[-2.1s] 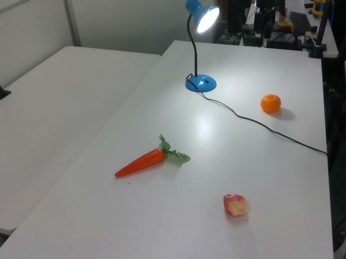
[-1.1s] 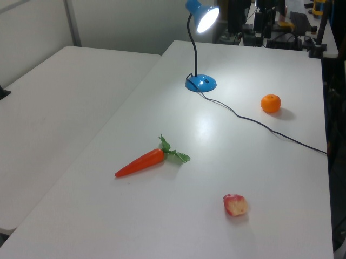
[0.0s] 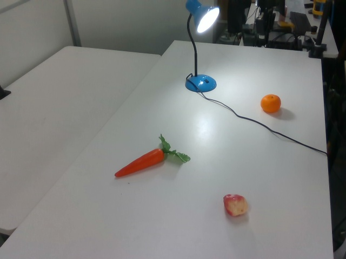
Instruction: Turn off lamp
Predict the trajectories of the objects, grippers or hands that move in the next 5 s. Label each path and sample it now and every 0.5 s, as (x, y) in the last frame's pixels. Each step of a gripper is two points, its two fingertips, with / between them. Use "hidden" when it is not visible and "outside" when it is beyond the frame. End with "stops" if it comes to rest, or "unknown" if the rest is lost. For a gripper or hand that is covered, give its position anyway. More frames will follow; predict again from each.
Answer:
gripper: (264, 44)/(262, 45) (262, 44)/(261, 45) (250, 46)/(248, 47) (238, 52)/(237, 52) (225, 63)/(223, 63) (218, 68)/(216, 68) (208, 77)/(207, 77) (207, 77)/(206, 77) (206, 79)/(205, 79) stops

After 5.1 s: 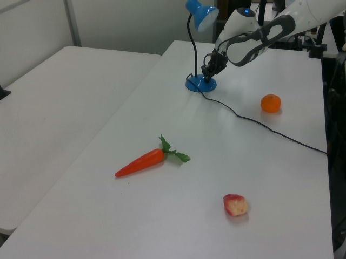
gripper: (207, 81)/(206, 81) (207, 81)/(206, 81) (207, 82)/(206, 82) (209, 83)/(209, 84) (217, 82)/(216, 82) (229, 71)/(228, 72) (251, 61)/(244, 65) (259, 54)/(251, 62) (260, 51)/(253, 59) (261, 50)/(254, 57) (262, 46)/(255, 53)

